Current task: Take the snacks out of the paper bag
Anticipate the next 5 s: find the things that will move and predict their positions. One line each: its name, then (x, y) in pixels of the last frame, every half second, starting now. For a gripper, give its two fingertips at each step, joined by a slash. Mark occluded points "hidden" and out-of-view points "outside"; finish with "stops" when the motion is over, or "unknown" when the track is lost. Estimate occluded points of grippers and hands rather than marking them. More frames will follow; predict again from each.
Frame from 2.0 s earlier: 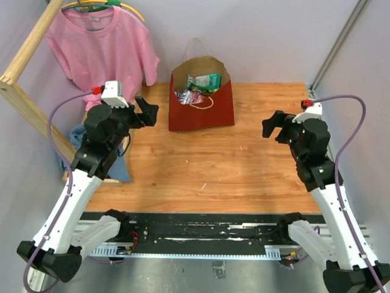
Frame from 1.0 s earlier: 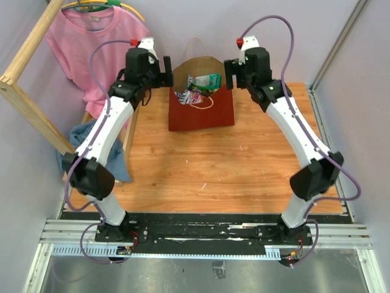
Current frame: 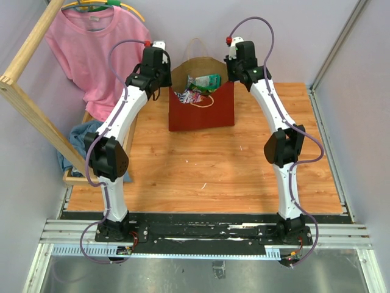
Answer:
red paper bag: (201, 95) (202, 96) (203, 107) (201, 100) (202, 100) (203, 103) (204, 111) (202, 102) (186, 99) (171, 109) (170, 109)
teal candy packet: (204, 82) (206, 85) (211, 95) (201, 87) (203, 88) (206, 92) (209, 100) (209, 89) (186, 85) (164, 95) (164, 97)
purple candy packet: (191, 98) (189, 99) (186, 110) (194, 107) (194, 107) (193, 111) (190, 119) (189, 107) (182, 109) (173, 119) (171, 119)
green snack packet: (203, 90) (205, 93) (208, 104) (206, 96) (207, 97) (208, 101) (209, 110) (207, 98) (191, 92) (174, 101) (171, 103)
robot's left gripper: (163, 79)/(169, 79) (171, 80)/(171, 80) (166, 84)/(166, 84) (159, 66)/(180, 65) (152, 92)/(172, 89) (168, 90)/(173, 90) (173, 100)/(173, 100) (177, 81)/(177, 81) (155, 115)/(161, 114) (148, 100)/(169, 98) (129, 70)/(151, 67)
robot's right gripper: (229, 75)/(231, 74) (232, 80)/(232, 80) (231, 92)/(232, 92) (227, 74)/(227, 74) (229, 79)/(229, 79) (232, 84)/(232, 84) (233, 94)/(233, 94) (227, 76)/(227, 75) (230, 115)/(245, 110) (208, 100)/(231, 92) (182, 88)/(201, 80)

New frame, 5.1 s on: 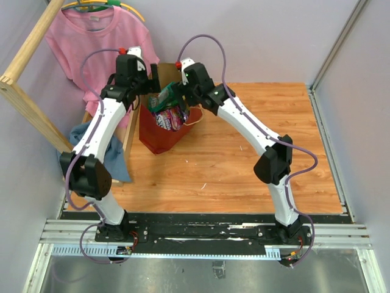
red paper bag: (169, 109) (169, 110) (187, 117) (204, 125) (206, 128) (180, 119) (183, 111) (188, 104) (186, 103) (181, 103) (181, 104)
teal candy packet: (163, 97) (163, 97) (186, 107) (210, 117) (222, 132) (201, 124) (200, 117) (200, 110) (199, 110) (190, 110) (188, 110)
purple candy packet: (171, 119) (172, 118) (189, 126) (206, 133) (225, 149) (202, 141) (202, 133) (203, 125) (194, 126) (183, 126) (182, 126)
green snack packet: (171, 104) (171, 103) (192, 111) (213, 119) hidden hidden hidden hidden (195, 101) (192, 100) (190, 100)
robot's left gripper: (137, 86)/(158, 84) (139, 93)/(152, 92) (167, 95)/(167, 95) (208, 116)/(208, 116) (222, 131)/(222, 131) (190, 113)/(190, 113) (174, 103)/(174, 103) (195, 99)/(195, 99) (191, 111)/(191, 111) (176, 98)/(176, 98) (165, 95)/(180, 105)
robot's right gripper: (182, 102)/(198, 93) (194, 108)/(197, 107) (207, 116)/(209, 115) (233, 138)/(234, 138) (232, 143)/(235, 143) (206, 129)/(208, 130) (188, 125)/(191, 126) (215, 123)/(217, 124) (206, 117)/(210, 120) (205, 125)/(219, 133) (187, 126)/(199, 127)

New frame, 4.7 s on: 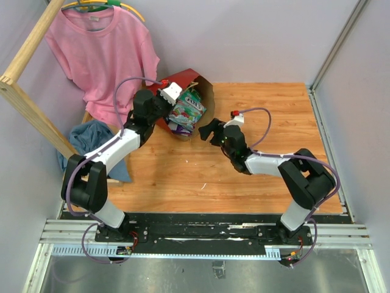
teal candy packet: (188, 110) (188, 110) (188, 110) (187, 109) (197, 119) (241, 129) (283, 121) hidden hidden (269, 115) (269, 115)
robot's left gripper: (173, 96)/(177, 100) (161, 93)/(179, 102) (159, 95)/(178, 102) (159, 102)/(178, 108) (154, 101)/(174, 107) (145, 103)/(167, 105) (153, 106)/(173, 107) (155, 109)/(174, 110) stops
robot's right gripper: (200, 128)/(213, 132) (186, 131)/(199, 133) (185, 132)/(196, 133) (189, 128)/(190, 128) (192, 122)/(192, 122) (234, 123)/(234, 123) (283, 116)/(283, 116) (258, 112)/(263, 113) (243, 116)/(260, 118) (259, 126)/(273, 131) (260, 108)/(275, 113)

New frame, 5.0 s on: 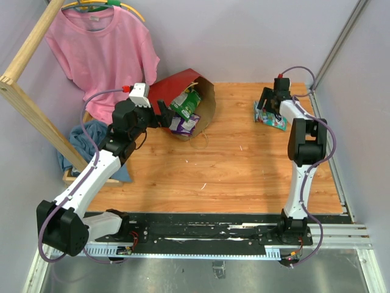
teal candy packet: (269, 115) (269, 115) (269, 115) (268, 113) (266, 105) (277, 98) (284, 94) stops
robot's left gripper: (153, 109)/(173, 111) (154, 110)/(174, 112) (155, 111)/(175, 113) (154, 112)/(174, 114) (154, 110)/(174, 112) (156, 102)/(176, 103) (155, 102)/(175, 103) (167, 109)/(183, 117) (178, 123)/(188, 141) (161, 109)/(178, 114) (158, 109)/(176, 113)
robot's right gripper: (261, 108)/(275, 112) (264, 108)/(280, 111) (263, 102)/(282, 107) (258, 114)/(276, 117) (256, 109)/(273, 107) (274, 102)/(291, 95) (276, 99)/(293, 93) (255, 84)/(276, 88) (203, 128)/(223, 122) (186, 132)/(197, 124) (184, 140)/(190, 132)

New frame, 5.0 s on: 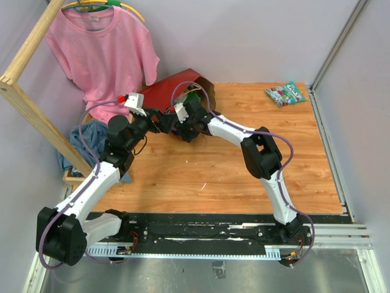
purple candy packet: (183, 124) (186, 125) (192, 127) (212, 129) (239, 131) (255, 137) (255, 140) (248, 136) (240, 130) stops
robot's right gripper: (184, 139)/(190, 133) (195, 136)/(195, 136) (197, 126)/(197, 126) (227, 134)/(227, 134) (251, 129)/(251, 129) (255, 136)/(255, 137) (252, 144)/(252, 144) (236, 127)/(238, 128) (240, 141)/(252, 149) (233, 121)/(244, 120) (226, 136)/(243, 133)

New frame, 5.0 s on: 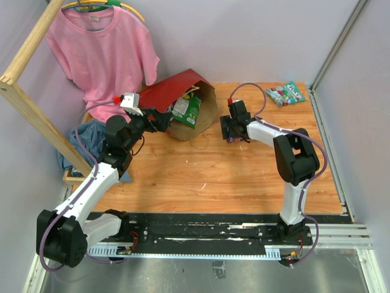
purple candy packet: (238, 129) (238, 130) (239, 130) (238, 125) (245, 115) (248, 104) (252, 99) stops
robot's left gripper: (153, 109)/(171, 112) (151, 108)/(169, 111) (150, 108)/(168, 111) (149, 109)/(168, 111) (147, 109)/(166, 111) (147, 109)/(166, 110) (147, 107)/(167, 108) (145, 106)/(164, 107) (144, 107)/(163, 109) (142, 111)/(160, 110) (143, 112)/(161, 111)
robot's right gripper: (226, 136)/(243, 133) (228, 125)/(245, 123) (233, 127)/(244, 125) (232, 123)/(242, 122) (240, 113)/(250, 112) (243, 102)/(255, 101) (247, 92)/(263, 91) (250, 74)/(270, 73) (204, 137)/(220, 126) (179, 137)/(189, 128) (182, 127)/(190, 120)

